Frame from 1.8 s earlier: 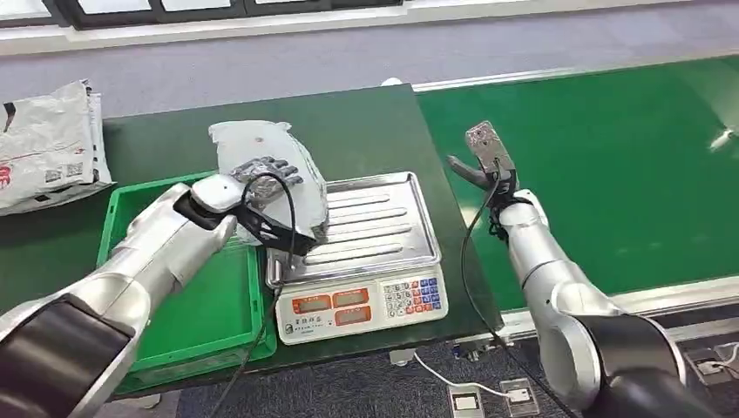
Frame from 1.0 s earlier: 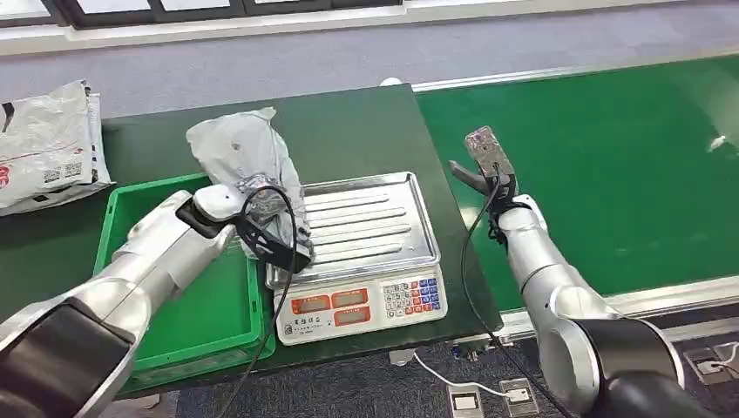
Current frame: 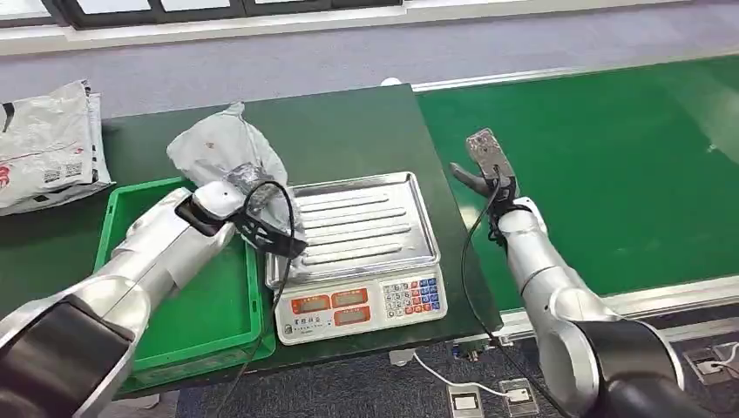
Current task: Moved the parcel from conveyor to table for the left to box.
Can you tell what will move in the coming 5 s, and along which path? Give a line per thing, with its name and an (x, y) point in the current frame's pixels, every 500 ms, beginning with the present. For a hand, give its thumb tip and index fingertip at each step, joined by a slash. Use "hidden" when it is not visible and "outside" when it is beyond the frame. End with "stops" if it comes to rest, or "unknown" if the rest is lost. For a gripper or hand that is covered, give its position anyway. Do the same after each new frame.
plain white parcel: (239, 176) (130, 163) (73, 167) (116, 177) (127, 181) (131, 187) stops
left robot hand: (264, 195)/(276, 185) (160, 152)/(165, 129) (101, 143)/(100, 115) (141, 140)/(133, 110) (169, 133)/(158, 85) (214, 117)/(166, 53) (245, 103)/(196, 61) (239, 116)/(190, 76) (230, 126)/(182, 89) (236, 128)/(189, 94) (243, 134)/(196, 101)
right robot hand: (450, 164)/(482, 147) (454, 168)/(486, 150) (458, 170)/(491, 151) (457, 170)/(491, 151) (458, 170)/(491, 151) (460, 170)/(491, 151) (487, 164)/(520, 147) (489, 157)/(523, 139) (478, 144)/(514, 127) (477, 139)/(514, 120) (479, 135)/(515, 117)

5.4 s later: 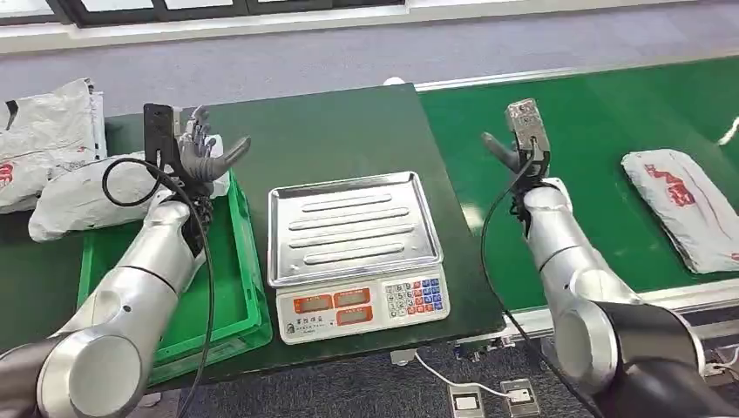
white parcel with red logo: (688, 210) (681, 211) (674, 212) (666, 214) (658, 215) (650, 217) (642, 218) (633, 219) (625, 220) (616, 221) (607, 222)
left robot hand: (249, 140)/(202, 107) (248, 145)/(201, 113) (246, 150)/(200, 119) (245, 156)/(199, 125) (246, 158)/(199, 127) (248, 159)/(203, 128) (252, 161)/(209, 128) (253, 166)/(210, 134) (255, 172)/(212, 141) (253, 176)/(211, 145) (250, 179)/(208, 149)
right robot hand: (483, 134)/(517, 115) (494, 149)/(527, 130) (505, 163)/(537, 144) (516, 178)/(547, 158) (513, 179)/(544, 159) (514, 187)/(547, 167) (517, 197)/(554, 180) (529, 207)/(568, 185) (541, 216)/(581, 190) (543, 218)/(576, 191) (538, 225)/(564, 201)

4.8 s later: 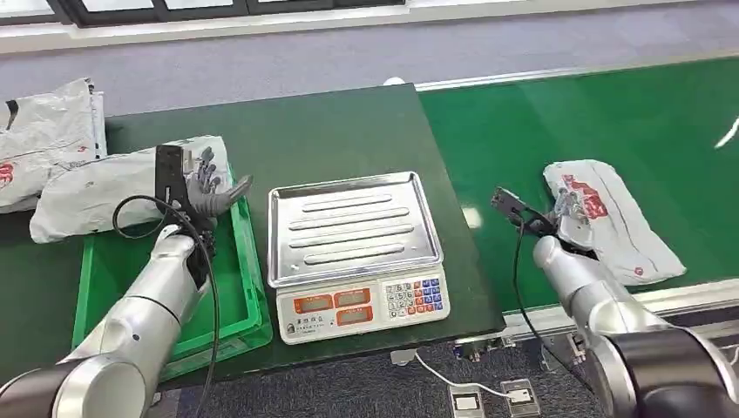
white parcel with red logo: (611, 222) (601, 223) (592, 225) (583, 226) (574, 227) (566, 229) (556, 230) (546, 231) (535, 230) (526, 231) (516, 232)
left robot hand: (251, 178)/(209, 148) (241, 168)/(197, 138) (199, 107)/(146, 77) (197, 113)/(147, 84) (201, 112)/(150, 82) (193, 79)/(137, 42) (192, 67)/(135, 28) (194, 70)/(138, 33) (195, 77)/(140, 40) (200, 86)/(146, 50) (205, 95)/(153, 61)
right robot hand: (539, 216)/(566, 191) (537, 234)/(562, 212) (535, 237)/(558, 215) (532, 237)/(558, 217) (532, 249)/(558, 230) (530, 255)/(554, 239) (527, 262)/(551, 247) (525, 263)/(548, 249) (524, 254)/(544, 240) (520, 212)/(535, 195) (515, 170)/(526, 151)

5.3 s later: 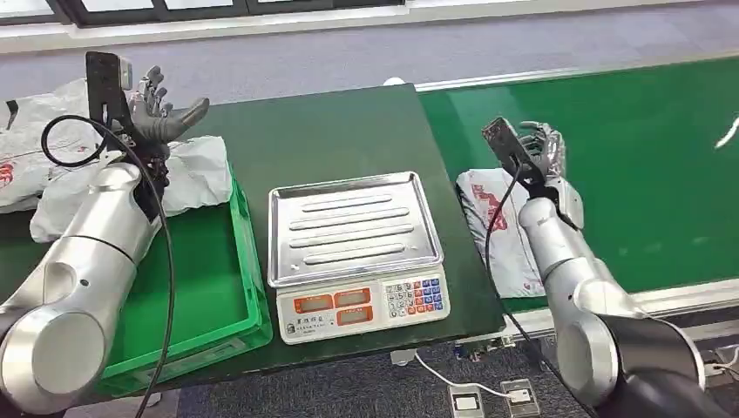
white parcel with red logo: (510, 232) (510, 233) (505, 233) (505, 232) (501, 233) (473, 143) (457, 99) (417, 122) (331, 165) (308, 177) (306, 191)
left robot hand: (208, 100)/(157, 67) (209, 102)/(158, 69) (204, 104)/(153, 70) (203, 104)/(152, 71) (201, 105)/(151, 73) (219, 115)/(173, 81) (232, 113)/(187, 80) (245, 112)/(199, 80) (265, 106)/(221, 73) (272, 105)/(228, 71) (271, 107)/(228, 73)
right robot hand: (513, 144)/(521, 124) (505, 253)/(531, 240) (506, 253)/(528, 242) (507, 253)/(525, 244) (505, 246)/(521, 238) (494, 163)/(512, 146) (490, 118)/(505, 100) (455, 132)/(468, 114) (362, 167)/(382, 144) (335, 177)/(358, 151) (327, 179)/(358, 149)

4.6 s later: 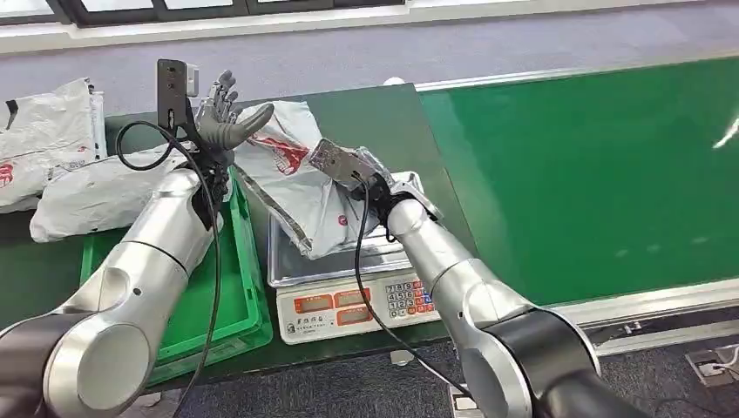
white parcel with red logo: (306, 178) (306, 194) (313, 212) stops
left robot hand: (273, 105)/(229, 70) (270, 107)/(227, 74) (269, 110)/(226, 77) (268, 112)/(225, 80) (268, 116)/(225, 84) (265, 127)/(223, 94) (270, 133)/(227, 93) (301, 175)/(284, 129) (306, 203)/(311, 166) (300, 212)/(315, 184) (294, 213)/(308, 191)
right robot hand: (333, 178)/(357, 151) (326, 179)/(358, 149) (319, 178)/(350, 133) (328, 173)/(356, 127) (364, 162)/(395, 123) (513, 130)/(553, 112) (547, 125)/(589, 112) (529, 128)/(571, 113) (515, 130)/(556, 115) (504, 132)/(543, 117) (497, 135)/(535, 120)

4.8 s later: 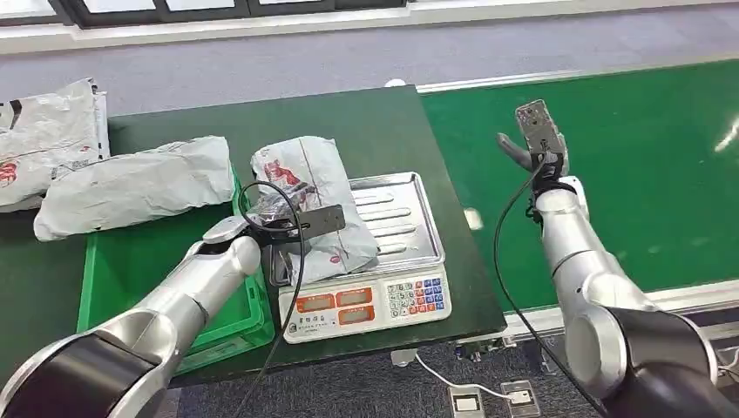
white parcel with red logo: (312, 210) (311, 209) (308, 201) (303, 182) (297, 164) (291, 137) (275, 111) (237, 103) (201, 127) (165, 152) (163, 173)
left robot hand: (294, 212)/(312, 188) (292, 213)/(303, 195) (291, 203)/(294, 190) (290, 178)/(284, 164) (290, 152)/(275, 139) (284, 118)/(266, 106) (256, 83)/(239, 83) (216, 76)/(203, 66) (175, 102)/(159, 87) (133, 128)/(116, 109) (116, 142)/(100, 108)
right robot hand: (498, 134)/(536, 118) (496, 138)/(534, 122) (495, 141)/(532, 126) (493, 145)/(530, 130) (492, 149)/(529, 134) (492, 150)/(529, 134) (490, 151)/(527, 136) (486, 154)/(523, 137) stops

